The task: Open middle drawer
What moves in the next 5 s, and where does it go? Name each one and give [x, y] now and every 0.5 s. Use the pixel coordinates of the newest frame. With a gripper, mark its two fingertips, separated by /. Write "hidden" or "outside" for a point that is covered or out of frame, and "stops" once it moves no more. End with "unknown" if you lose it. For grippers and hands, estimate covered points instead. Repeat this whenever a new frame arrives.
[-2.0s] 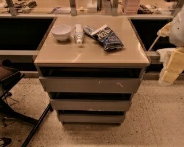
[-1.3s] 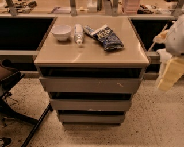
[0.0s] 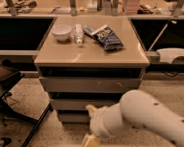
robot gripper: [87, 107]/[80, 146] [86, 113]/[78, 146] [91, 107]/[79, 144] [97, 103]/[84, 135] [103, 99]/[89, 126] [108, 96]/[92, 119] [110, 94]/[93, 115] [118, 94]/[99, 110] [125, 95]/[105, 106] [127, 96]/[107, 109] [126, 96]/[106, 112]

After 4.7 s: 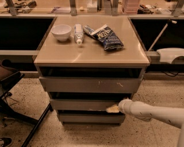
gray drawer: [90, 102] [90, 102] [90, 102] [90, 102] [90, 102] [90, 103] [90, 103] [90, 104] [90, 104] [90, 105] [90, 106]
robot gripper: [127, 96]/[107, 111] [126, 96]/[106, 112] [124, 97]/[107, 111] [123, 98]/[108, 109] [121, 99]/[110, 107] [119, 100]/[110, 107] [119, 101]/[110, 108] [118, 101]/[110, 109] [118, 102]/[110, 109] [118, 103]/[110, 111] [117, 105]/[110, 112]

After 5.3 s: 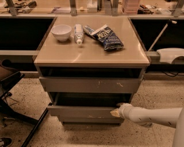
gray drawer: [90, 106] [90, 107] [90, 108] [90, 109] [90, 109] [90, 109] [90, 110] stops
robot gripper: [117, 105]/[110, 112] [117, 107]/[110, 114] [117, 109]/[111, 117] [118, 110]/[112, 118] [118, 111]/[112, 118] [119, 112]/[112, 119] [119, 112]/[112, 119] [119, 113]/[113, 120] [119, 113]/[113, 120] [119, 114]/[113, 121] [120, 115]/[114, 123]

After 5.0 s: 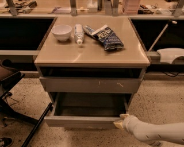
robot gripper: [120, 115]/[114, 123] [120, 116]/[114, 123] [120, 116]/[114, 123] [120, 117]/[114, 124] [120, 118]/[115, 125] [122, 121]/[119, 124] [124, 124]/[122, 127] [125, 131]/[123, 133] [125, 131]/[123, 133] [131, 126]/[117, 140] [137, 122]/[114, 146]

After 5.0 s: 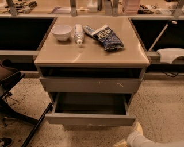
robot gripper: [137, 122]/[114, 146] [131, 115]/[112, 140] [125, 107]/[110, 133] [120, 102]/[107, 128] [119, 102]/[106, 127] [117, 105]/[105, 126] [113, 109]/[106, 122] [112, 113]/[106, 124] [110, 117]/[107, 126] [110, 118]/[107, 127] [111, 119]/[107, 129]

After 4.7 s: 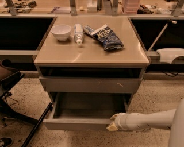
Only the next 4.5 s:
gray drawer: [90, 113] [90, 113] [90, 114] [90, 115] [90, 116] [90, 117] [90, 117] stops
robot gripper: [110, 119]/[107, 128] [111, 120]/[107, 130] [111, 122]/[107, 132] [112, 124]/[107, 134] [112, 125]/[107, 135] [113, 126]/[107, 137] [113, 127]/[108, 138] [113, 129]/[108, 139] [114, 131]/[108, 142] [115, 127]/[108, 140]

